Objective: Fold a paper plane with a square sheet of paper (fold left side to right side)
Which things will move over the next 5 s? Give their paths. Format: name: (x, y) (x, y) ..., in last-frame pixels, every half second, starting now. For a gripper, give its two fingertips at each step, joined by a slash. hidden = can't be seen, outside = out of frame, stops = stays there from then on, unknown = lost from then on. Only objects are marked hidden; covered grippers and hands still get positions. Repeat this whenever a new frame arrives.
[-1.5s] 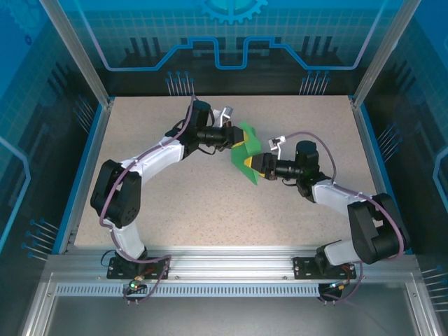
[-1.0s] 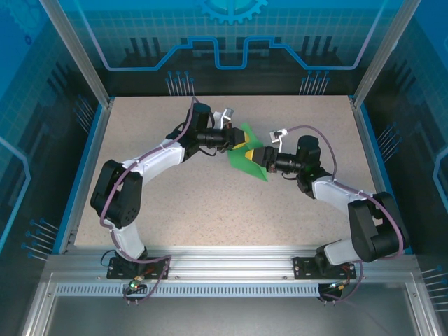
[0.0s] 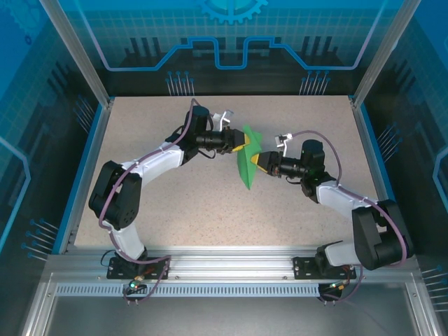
green folded paper: (249, 155) (249, 161) (249, 167) (246, 182) (244, 185) stops
robot's left gripper: (247, 144)/(249, 142) (229, 147)/(237, 142) (186, 136)/(202, 134) (176, 140)/(194, 137) (183, 150)/(200, 142) (219, 180)/(233, 171) (237, 177)/(242, 174) (234, 176)/(235, 176) stops
robot's right gripper: (252, 159)/(253, 161) (256, 163)/(256, 164) (249, 165)/(251, 164) (248, 185)/(251, 181) (241, 195)/(257, 183) (257, 182)/(279, 181) (258, 177)/(279, 178) (260, 175)/(271, 177) (250, 173)/(257, 175) (247, 171)/(253, 174) (247, 172)/(253, 174)

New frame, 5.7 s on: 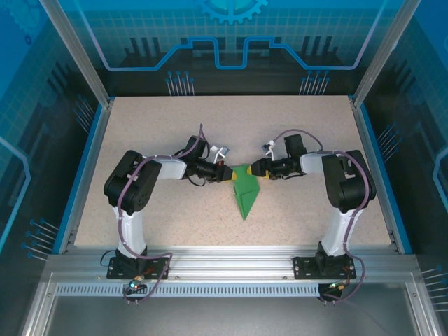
green folded paper: (246, 188) (245, 188) (246, 189) (243, 191) (237, 189) (235, 189) (235, 189) (237, 188) (239, 186) (239, 181) (239, 176)
robot's left gripper: (236, 178)/(236, 178) (236, 178)/(236, 178) (230, 178)/(237, 176) (234, 182)/(246, 188) (237, 199)/(250, 211) (232, 198)/(244, 212) (233, 201)/(239, 208) (234, 204)/(237, 207) (233, 201)/(235, 203) (234, 192)/(236, 193) (237, 189)/(239, 189)
robot's right gripper: (248, 172)/(255, 174) (249, 175)/(253, 176) (253, 176)/(253, 176) (252, 179)/(252, 180) (248, 176)/(248, 176) (247, 179)/(248, 179) (247, 178)/(247, 178) (246, 177)/(248, 178) (260, 162)/(273, 167) (256, 183)/(269, 186) (247, 180)/(257, 183)

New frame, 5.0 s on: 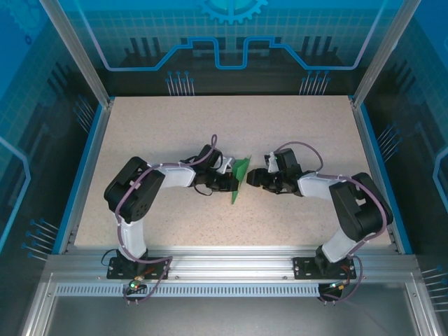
robot's left gripper: (237, 189)/(239, 189) (236, 187)/(237, 187) (236, 188)/(237, 187) (235, 187)/(238, 186) (224, 182)/(230, 179) (229, 174)/(234, 171) stops
robot's right gripper: (247, 180)/(257, 183) (240, 173)/(248, 177) (238, 172)/(245, 176) (238, 172)/(244, 175) (238, 172)/(244, 175) (238, 172)/(244, 175) (238, 172)/(244, 175) (238, 172)/(245, 175) (242, 167)/(247, 169) (239, 163)/(243, 164) (238, 161)/(240, 162)

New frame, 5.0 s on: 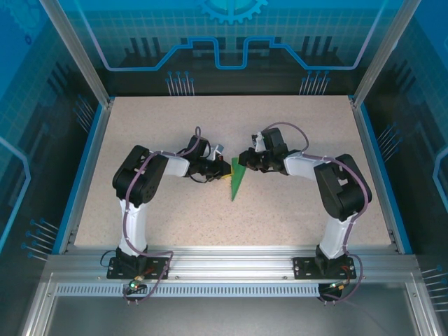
robot's left gripper: (232, 173)/(232, 173) (232, 173)/(232, 173) (232, 173)/(232, 173) (232, 173)/(232, 173) (230, 173)/(232, 172) (231, 173)/(232, 172) (239, 181)/(240, 180) (236, 186)/(237, 185) stops
robot's right gripper: (238, 161)/(240, 162) (237, 164)/(238, 165) (237, 167)/(238, 168) (237, 169)/(239, 169) (237, 169)/(239, 170) (237, 169)/(238, 170) (237, 170)/(238, 170) (237, 170)/(238, 170) (238, 170)/(238, 170) (243, 159)/(244, 159) (240, 176)/(240, 176)

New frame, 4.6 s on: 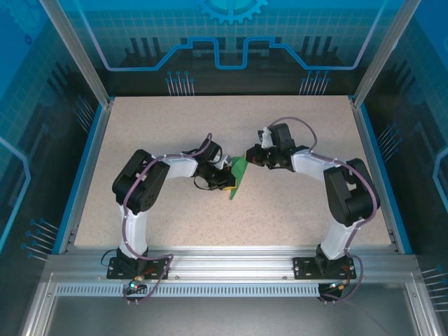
robot's right gripper: (245, 158)/(246, 158) (238, 177)/(239, 177) (236, 176)/(236, 176) (236, 177)/(236, 177) (238, 173)/(239, 173) (244, 166)/(245, 166) (247, 161)/(247, 161) (255, 152)/(255, 153) (242, 165)/(243, 165) (239, 176)/(239, 176) (239, 176)/(239, 176)

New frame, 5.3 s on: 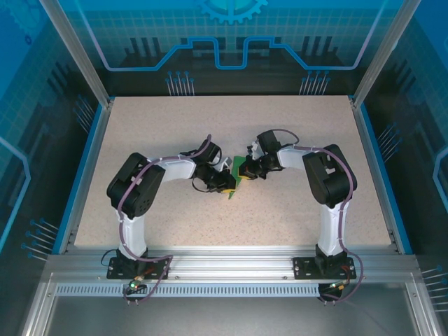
robot's right gripper: (239, 176)/(239, 176) (239, 176)/(239, 176) (238, 176)/(238, 176) (238, 171)/(238, 171) (233, 182)/(234, 182) (235, 183)/(235, 183) (246, 167)/(246, 167) (234, 177)/(234, 177) (235, 181)/(235, 181) stops

